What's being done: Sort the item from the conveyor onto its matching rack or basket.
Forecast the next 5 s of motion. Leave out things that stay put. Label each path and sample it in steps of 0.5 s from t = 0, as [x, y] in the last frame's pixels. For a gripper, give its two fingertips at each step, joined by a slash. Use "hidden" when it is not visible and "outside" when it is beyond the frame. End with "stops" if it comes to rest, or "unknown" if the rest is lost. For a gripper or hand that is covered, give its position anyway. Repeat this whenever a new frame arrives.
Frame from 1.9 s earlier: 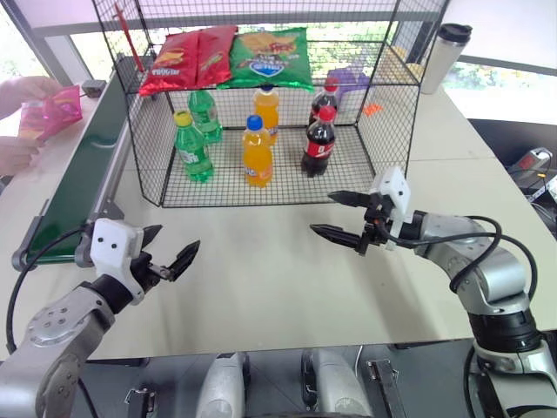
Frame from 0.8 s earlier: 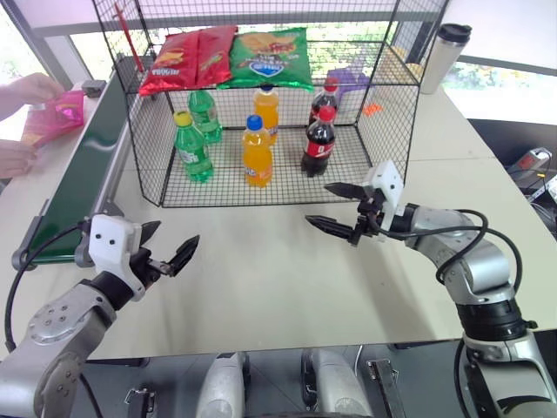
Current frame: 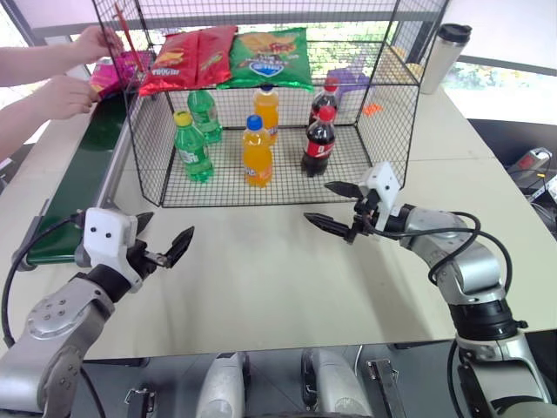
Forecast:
pink chip bag: [121, 71] [108, 101] [96, 128] [80, 162] [69, 191] [71, 193] [59, 171] [43, 88] [147, 95] [182, 122] [176, 133]
left gripper: [154, 212]/[194, 226] [140, 199]/[183, 212] [53, 181]/[50, 199] [38, 178]/[24, 204] [44, 191]/[36, 210] [58, 189]/[54, 196] [55, 187]/[52, 194] outside [138, 91]/[138, 98] [168, 95]/[169, 101] [177, 91]/[178, 96]
right gripper: [324, 185]/[303, 214] [322, 182]/[301, 211] [277, 172]/[262, 211] [270, 171]/[258, 212] [275, 168]/[262, 210] [279, 165]/[264, 205] [290, 153]/[273, 193] [318, 123]/[295, 157] [312, 129]/[293, 164] [291, 114]/[273, 153] [286, 119]/[271, 152]

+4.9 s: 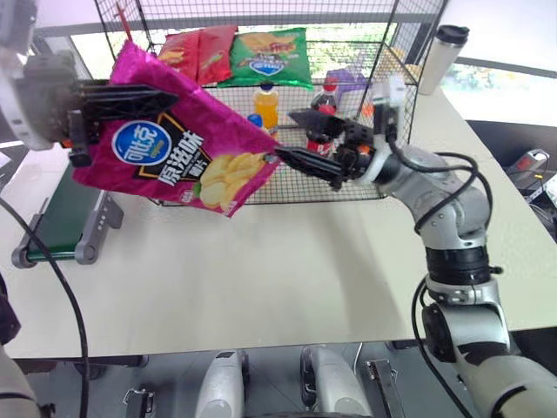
pink chip bag: [174, 135] [183, 124] [192, 117] [205, 121] [280, 123] [425, 49] [418, 39] [376, 30] [357, 38] [348, 49] [344, 54]
left gripper: [177, 94]/[178, 99] [179, 77]/[179, 82] [182, 67]/[182, 72] [188, 85]/[189, 89] [139, 76]/[164, 98] [197, 113]/[228, 138] [209, 135]/[242, 158] [212, 125]/[248, 149] [210, 124]/[246, 146] [208, 128]/[245, 149] [209, 132]/[246, 153]
right gripper: [288, 114]/[274, 150] [278, 136]/[261, 163] [264, 153]/[247, 169] [245, 150]/[240, 153] [305, 144]/[300, 147] [432, 60]/[428, 64] [414, 46]/[410, 51] [373, 34]/[370, 39] [357, 38]/[354, 44] [349, 45]/[344, 58] [346, 51]/[334, 79]

